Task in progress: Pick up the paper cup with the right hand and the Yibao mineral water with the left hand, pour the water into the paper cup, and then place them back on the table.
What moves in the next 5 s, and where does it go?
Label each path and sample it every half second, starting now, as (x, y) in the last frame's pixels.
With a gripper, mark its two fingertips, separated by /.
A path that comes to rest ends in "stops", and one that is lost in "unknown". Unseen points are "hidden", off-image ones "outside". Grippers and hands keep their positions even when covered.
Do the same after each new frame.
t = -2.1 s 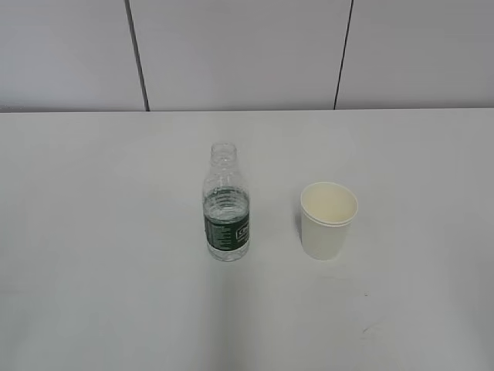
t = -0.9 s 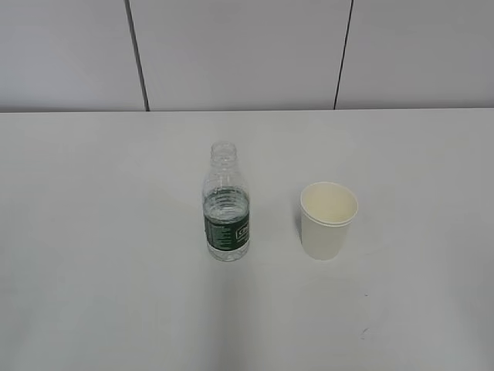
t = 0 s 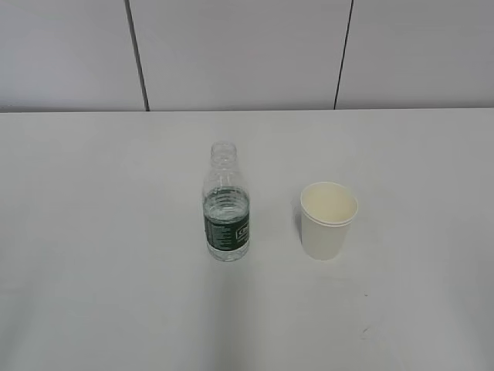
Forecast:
robot's left gripper: outside outside outside outside outside outside outside outside outside/(6, 159) outside/(21, 152) (37, 174)/(76, 185)
robot's right gripper: outside outside outside outside outside outside outside outside outside (468, 190)/outside (418, 219)/(459, 197)

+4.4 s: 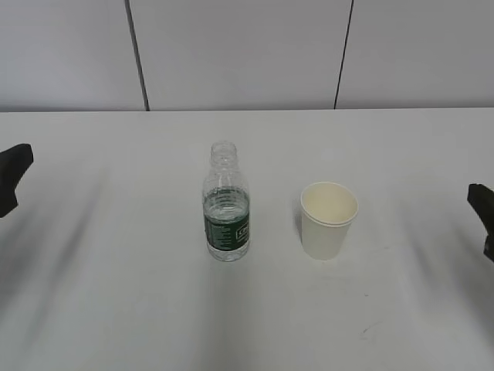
white paper cup: (327, 220) (327, 220) (327, 220) (327, 220) (327, 220) (326, 219) (324, 218) (323, 214) (322, 209) (322, 205) (323, 201)
robot's left gripper: outside/(16, 148) (27, 169)/(67, 178) (83, 195)/(114, 215) (98, 219)/(125, 241) (111, 216)/(136, 238) (116, 213)/(142, 233) (117, 210)/(142, 230) (117, 210)/(142, 230) (132, 214)/(154, 234) (180, 219)/(200, 243) (197, 211)/(218, 231)
robot's right gripper: (474, 189)/outside (423, 213)/(465, 192) (393, 239)/(428, 215) (369, 276)/(402, 252) (357, 272)/(387, 251) (340, 257)/(366, 234) (324, 251)/(345, 226) (297, 242)/(317, 214) (295, 241)/(313, 217) (304, 223)/(325, 203) (305, 216)/(327, 197)

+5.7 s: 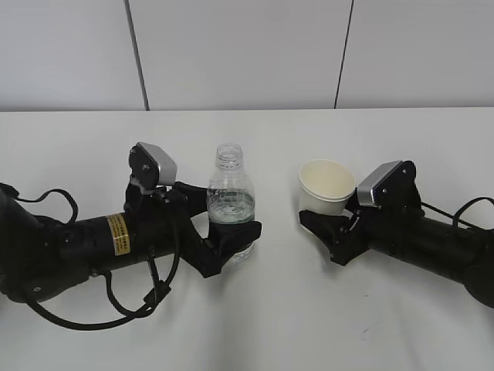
clear water bottle with green label: (231, 206) (232, 206) (227, 202) (225, 199) (224, 197) (221, 191) (218, 185) (214, 179) (209, 173) (204, 167) (201, 165)
white paper cup: (325, 196) (326, 196) (326, 196) (317, 207) (316, 205) (313, 210) (309, 215) (302, 219) (285, 221) (268, 222) (255, 227)
robot's left gripper: (232, 203)/(254, 225) (228, 220)/(251, 239) (223, 213)/(245, 228) (224, 210)/(244, 226) (225, 195)/(244, 212) (226, 196)/(243, 210) (227, 194)/(240, 207) (217, 172)/(230, 190) (207, 157)/(221, 177) (206, 154)/(217, 175) (206, 153)/(216, 175)
robot's right gripper: (305, 216)/(327, 197) (305, 216)/(327, 197) (304, 217)/(326, 197) (297, 227)/(316, 205) (296, 225)/(316, 203) (296, 225)/(316, 203) (291, 234)/(308, 210) (287, 243)/(302, 217) (268, 249)/(282, 220) (248, 252)/(262, 221) (236, 255)/(250, 224)

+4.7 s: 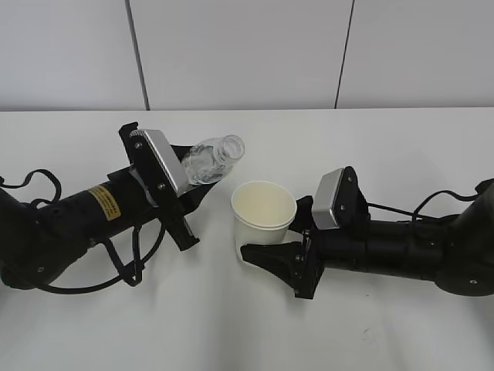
clear water bottle with green label: (202, 165) (200, 165) (202, 164) (201, 163) (202, 159) (204, 155) stops
white paper cup: (262, 223) (251, 230) (252, 233) (252, 233) (253, 237) (255, 237) (255, 240) stops
robot's left gripper: (206, 154)/(217, 175) (206, 152)/(215, 174) (206, 151)/(212, 174) (202, 148)/(206, 170) (203, 148)/(206, 169) (206, 140)/(207, 161) stops
robot's right gripper: (247, 249)/(261, 218) (237, 255)/(251, 224) (241, 255)/(256, 225) (240, 258)/(254, 228) (240, 259)/(254, 228) (242, 260)/(257, 230) (244, 261)/(259, 231) (243, 266)/(257, 235) (242, 271)/(255, 238) stops

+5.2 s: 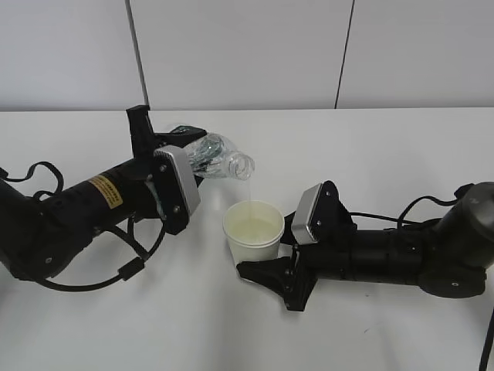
clear water bottle with green label: (204, 155) (211, 175) (218, 196) (229, 218) (234, 226) (236, 231) stops
white paper cup: (254, 241) (273, 227) (292, 213) (313, 200) (319, 200) stops
robot's left gripper: (204, 137)/(211, 160) (205, 147)/(221, 161) (200, 182)/(216, 193) (234, 218)/(246, 236) (240, 232)/(251, 250) (238, 225)/(255, 255) (220, 247)/(238, 278) (175, 232)/(195, 257) (94, 200)/(122, 211) (56, 198)/(88, 204) (49, 213)/(81, 218)
robot's right gripper: (243, 266)/(256, 234) (242, 260)/(257, 229) (271, 234)/(290, 211) (298, 215)/(324, 198) (302, 216)/(327, 198) (298, 220)/(329, 199) (306, 240)/(337, 219) (321, 253)/(355, 235) (354, 241)/(393, 232) (407, 226)/(447, 227) (399, 216)/(436, 216)

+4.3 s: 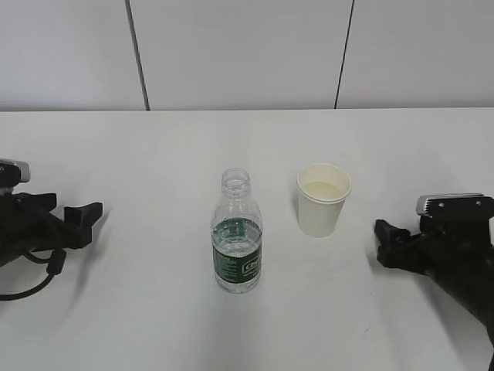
robot's left gripper: (64, 200)/(95, 207) (51, 214)/(83, 219) (45, 216)/(76, 220) (12, 195)/(46, 198) outside/(23, 182) outside/(8, 187) outside/(5, 182) outside outside outside outside
robot's right gripper: (381, 232)/(421, 229) (409, 218)/(447, 219) (399, 217)/(436, 216) (417, 205)/(457, 202) (454, 175)/outside (459, 167)/outside (462, 185)/outside (465, 166)/outside outside outside outside

